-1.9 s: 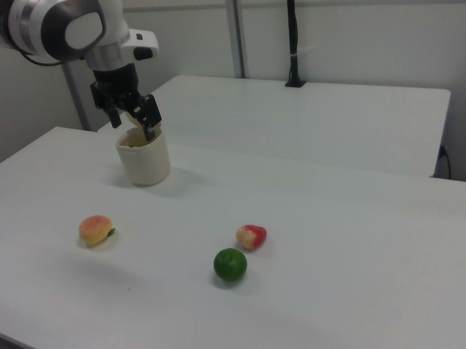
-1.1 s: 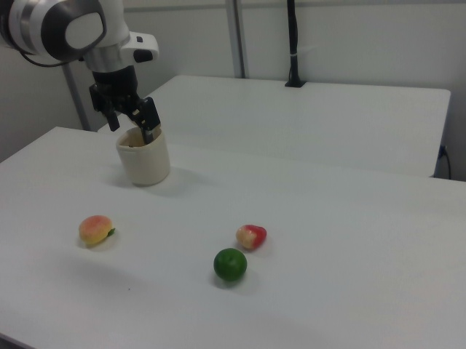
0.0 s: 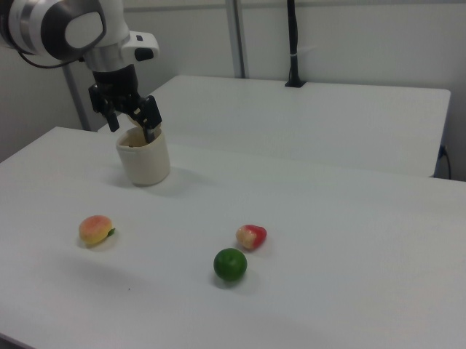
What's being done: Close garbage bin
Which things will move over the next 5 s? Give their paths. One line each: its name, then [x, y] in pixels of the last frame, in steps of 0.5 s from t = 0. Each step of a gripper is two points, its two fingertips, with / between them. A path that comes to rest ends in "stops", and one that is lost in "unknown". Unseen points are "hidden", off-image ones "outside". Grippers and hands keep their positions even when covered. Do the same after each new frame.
gripper: [150, 139]/[118, 130] [149, 138]/[116, 130] [139, 139]/[128, 137] [132, 135]/[132, 135] [132, 117]/[132, 117] [132, 97]/[132, 97] [137, 87]/[137, 87] [142, 84]/[142, 84] [149, 86]/[149, 86] [148, 95]/[148, 95] [145, 99]/[145, 99]

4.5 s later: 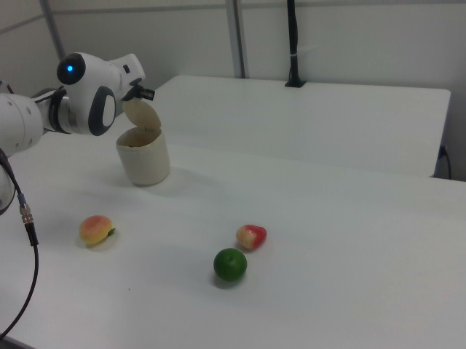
gripper: [148, 95]/[148, 95] [145, 99]/[144, 99] [133, 106]/[133, 106] [131, 124]/[131, 124] [135, 137]/[135, 137] [134, 142]/[134, 142] [134, 141]/[134, 141] [134, 136]/[134, 136] [132, 131]/[129, 130] [132, 128]/[109, 118] [124, 131]/[97, 117]

